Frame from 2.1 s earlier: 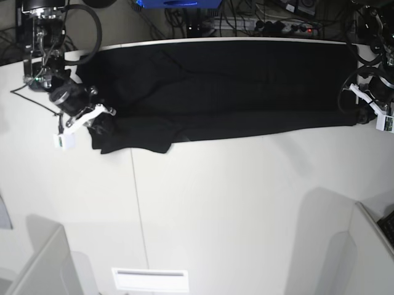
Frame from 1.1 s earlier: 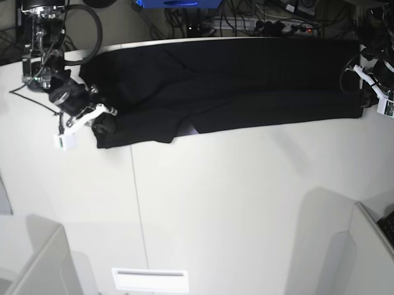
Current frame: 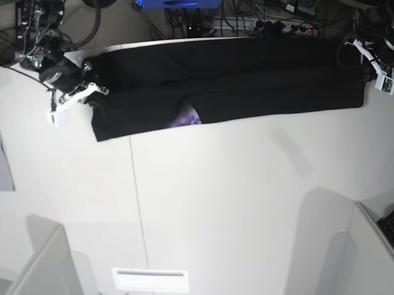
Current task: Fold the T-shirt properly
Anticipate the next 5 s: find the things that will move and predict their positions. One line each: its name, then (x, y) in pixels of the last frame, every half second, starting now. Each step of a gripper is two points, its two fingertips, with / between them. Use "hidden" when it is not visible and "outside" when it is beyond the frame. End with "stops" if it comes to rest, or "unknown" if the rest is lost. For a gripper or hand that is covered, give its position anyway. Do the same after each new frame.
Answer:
black T-shirt with sun print: (217, 83) (217, 83) (217, 83) (217, 84) (219, 98) (220, 120) (220, 124) stops
robot's left gripper: (362, 80)/(361, 80) (363, 80)/(361, 80) (393, 88)/(368, 81) (355, 72)/(355, 72) (350, 90)/(350, 90) (347, 117)/(347, 117) (373, 125)/(373, 125) (385, 101)/(361, 106) (371, 103)/(346, 109) (361, 108)/(349, 112) (352, 114)/(351, 114)
robot's right gripper: (102, 110)/(102, 110) (105, 107)/(99, 105) (106, 108)/(98, 105) (117, 106)/(117, 106) (118, 111)/(118, 111) (115, 139)/(115, 139) (120, 149)/(120, 149) (124, 142)/(124, 142) (153, 131)/(153, 131) (149, 127)/(148, 127) (137, 124)/(137, 124)

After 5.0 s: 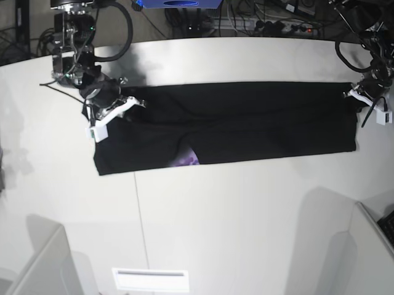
black T-shirt with sun print: (220, 124) (240, 122) (239, 122) (231, 123) (223, 123) (219, 124) (217, 124) stops
robot's left gripper: (352, 114)/(351, 114) (377, 121)/(376, 121) (350, 127)/(348, 126) (312, 126)/(310, 125) (291, 121)/(289, 120) (281, 119)/(280, 118) (268, 118)/(266, 117) (266, 121)/(264, 121) (266, 121)/(264, 121) (270, 128)/(256, 122) (271, 137)/(252, 130)

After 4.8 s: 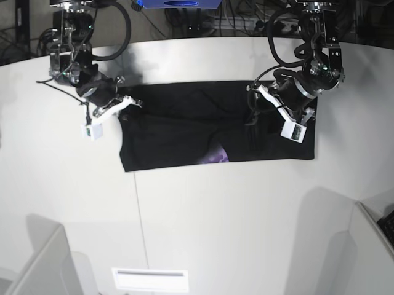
black T-shirt with sun print: (215, 124) (215, 124) (215, 124) (215, 124) (215, 124) (214, 124) (211, 125) (211, 126) (216, 127) (231, 127) (249, 127)
robot's left gripper: (265, 132)/(244, 124) (345, 124)/(344, 124) (380, 93)/(380, 93) (380, 94)/(380, 94) (376, 94)/(376, 94) (348, 109)/(348, 109) (331, 117)/(331, 117) (308, 121)/(307, 121) (328, 120)/(328, 120) (322, 121)/(322, 120) (319, 121)/(319, 121)
robot's right gripper: (133, 123)/(133, 122) (139, 142)/(135, 140) (119, 155)/(107, 143) (122, 144)/(109, 135) (148, 135)/(134, 129) (139, 133)/(138, 133) (126, 137)/(125, 137) (151, 146)/(149, 146) (160, 158)/(158, 158) (201, 154)/(199, 155) (238, 156)/(236, 156)

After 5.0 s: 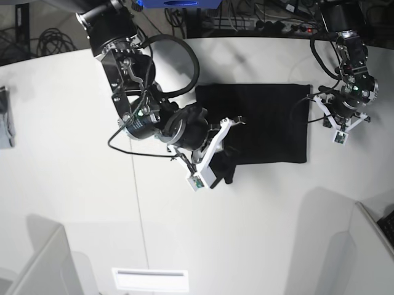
robot's left gripper: (319, 121)/(319, 121) (301, 124)/(301, 124) (277, 128)/(277, 128) (297, 122)/(297, 122) (355, 98)/(355, 98) (369, 89)/(369, 89) (369, 89)/(369, 89) (377, 87)/(377, 87) (392, 71)/(392, 71) (393, 72)/(393, 72) outside
robot's right gripper: (238, 156)/(236, 156) (251, 157)/(249, 158) (240, 163)/(238, 164) (257, 163)/(255, 163) (264, 159)/(262, 160) (270, 150)/(268, 150) (274, 145)/(263, 147) (284, 138)/(263, 143) (249, 151)/(249, 151) (257, 124)/(257, 124) (292, 112)/(292, 112)

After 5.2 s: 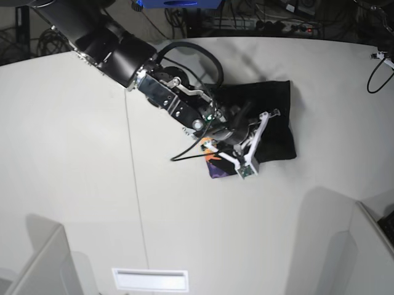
black T-shirt with sun print: (245, 127) (245, 127) (248, 129) (248, 129) (248, 129) (248, 128) (248, 128) (248, 128) (248, 127) (248, 126) (230, 118)
robot's left gripper: outside outside outside outside outside (389, 90)/(389, 90) (361, 112)/(342, 113) (307, 124)/(284, 125) (292, 127)/(272, 128) (278, 123)/(274, 123) (259, 127)/(255, 124)
robot's right gripper: (260, 146)/(260, 146) (254, 151)/(254, 152) (295, 158)/(295, 158) (279, 122)/(279, 122) (288, 94)/(288, 94) (305, 110)/(305, 110) (190, 153)/(190, 153) (166, 129)/(166, 129) (161, 126)/(161, 126) (130, 126)/(130, 126) (101, 116)/(101, 116)

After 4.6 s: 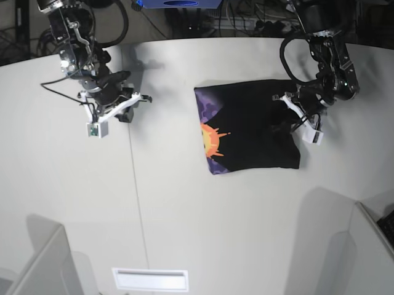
black T-shirt with sun print: (248, 126) (228, 117) (210, 109) (196, 100) (187, 96) (185, 100) (185, 101) (186, 107) (189, 115) stops
robot's left gripper: (276, 123)/(273, 122) (255, 127)/(252, 124) (221, 130)/(220, 126) (203, 129)/(202, 124) (189, 126)/(189, 121) (187, 130)/(187, 125) (187, 129)/(187, 124) (190, 161)/(191, 135) (165, 208)/(160, 177) (246, 195)/(246, 195) (262, 143)/(262, 143)
robot's right gripper: (127, 125)/(127, 125) (100, 114)/(100, 114) (80, 93)/(80, 93) (83, 91)/(83, 91) (81, 95)/(81, 95) (80, 95)/(80, 95) (81, 94)/(81, 94) (83, 92)/(83, 92) (83, 92)/(83, 92) (86, 93)/(86, 93) (81, 73)/(81, 73)

